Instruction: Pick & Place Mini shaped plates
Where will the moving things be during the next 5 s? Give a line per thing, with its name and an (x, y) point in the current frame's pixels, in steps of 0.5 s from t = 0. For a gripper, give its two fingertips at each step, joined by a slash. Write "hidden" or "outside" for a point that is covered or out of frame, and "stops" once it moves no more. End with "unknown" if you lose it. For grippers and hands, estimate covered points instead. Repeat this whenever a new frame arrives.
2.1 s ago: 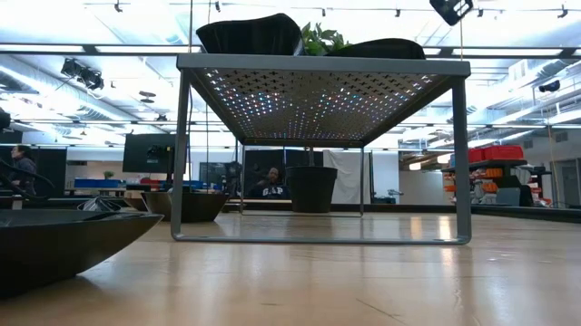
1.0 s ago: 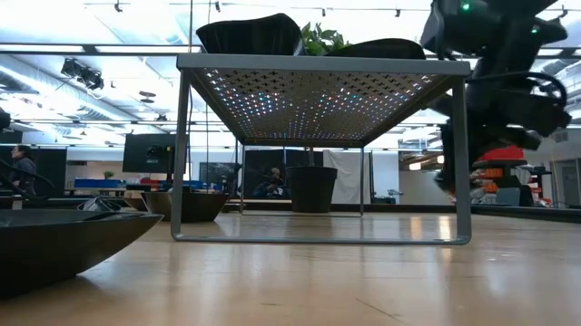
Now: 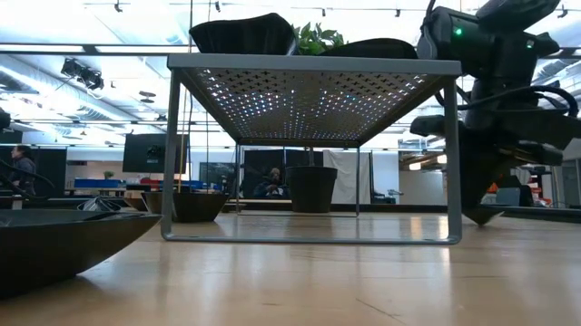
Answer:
robot's right gripper: (467, 208)/(467, 208) (481, 212)/(473, 210) (491, 175)/(465, 166) (477, 134)/(458, 130) (429, 81)/(421, 83) (463, 108)/(473, 118) (485, 178)/(502, 184) (483, 189)/(501, 197) (494, 204)/(513, 211) (486, 214)/(505, 220) (492, 217)/(499, 219)

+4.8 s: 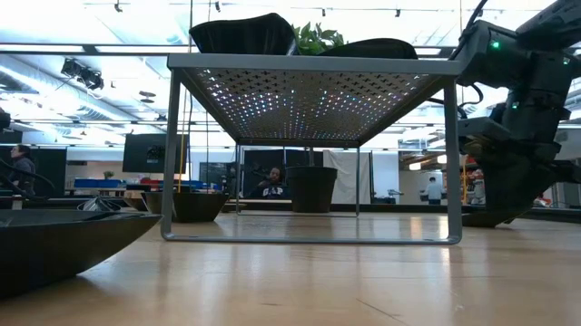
small black angular plate: (488, 215) (489, 217) (487, 189) (485, 160) hidden hidden hidden hidden hidden hidden hidden
robot's right gripper: (490, 216)/(502, 220) (494, 217)/(496, 218) (494, 212)/(494, 212) (491, 170)/(491, 170) (453, 104)/(453, 104) (368, 24)/(368, 24) (312, 10)/(312, 10) (287, 55)/(287, 55) (289, 91)/(289, 91) (282, 78)/(282, 78) (271, 45)/(271, 45)

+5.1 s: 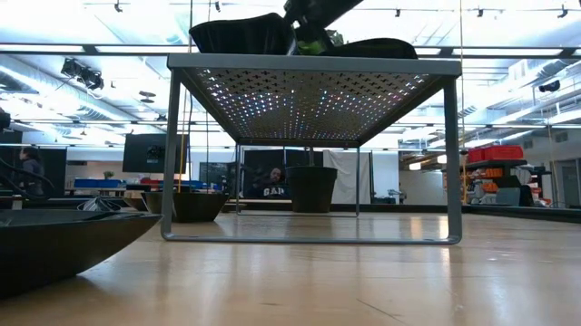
robot's right gripper: (265, 48)/(265, 48) (273, 87)/(273, 87) (288, 105)/(288, 105) (285, 112)/(285, 112) (282, 111)/(284, 112) (281, 110)/(285, 113) (281, 83)/(293, 93) (283, 49)/(290, 60) (307, 41)/(307, 41) (367, 51)/(367, 51) (423, 73)/(423, 73)

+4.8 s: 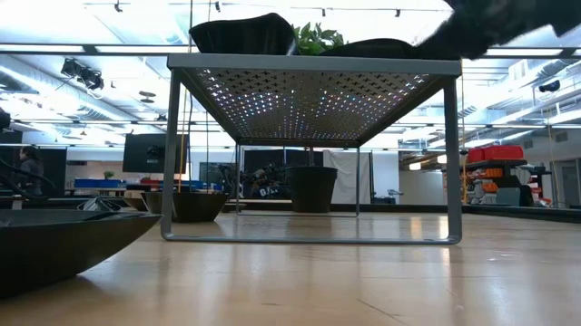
robot's right gripper: (405, 59)/(405, 59) (434, 79)/(434, 79) (450, 92)/(450, 92) (463, 93)/(463, 93) (467, 74)/(466, 75) (465, 77)/(464, 77) (464, 57)/(464, 57) (493, 29)/(493, 29) outside outside outside

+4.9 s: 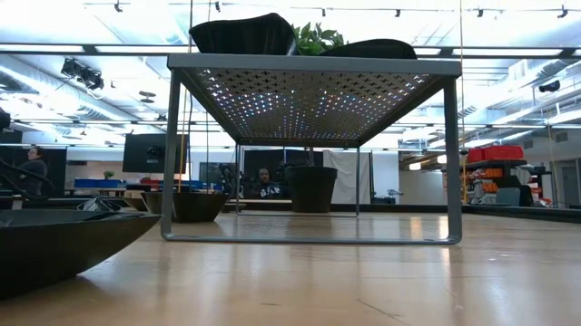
robot's left gripper: outside outside outside outside outside outside outside outside outside outside (169, 6)/(169, 5)

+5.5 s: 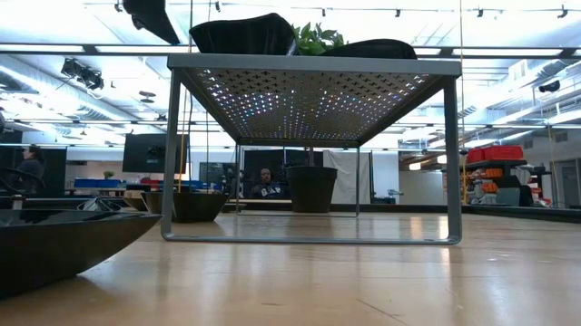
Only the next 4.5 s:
robot's left gripper: (179, 47)/(179, 45) (179, 83)/(183, 80) (156, 121)/(160, 120) (143, 152)/(139, 154) (145, 174)/(135, 179) (154, 182)/(141, 189) (150, 183)/(142, 191) (147, 194)/(139, 204) (154, 194)/(148, 203) (147, 203)/(139, 212)

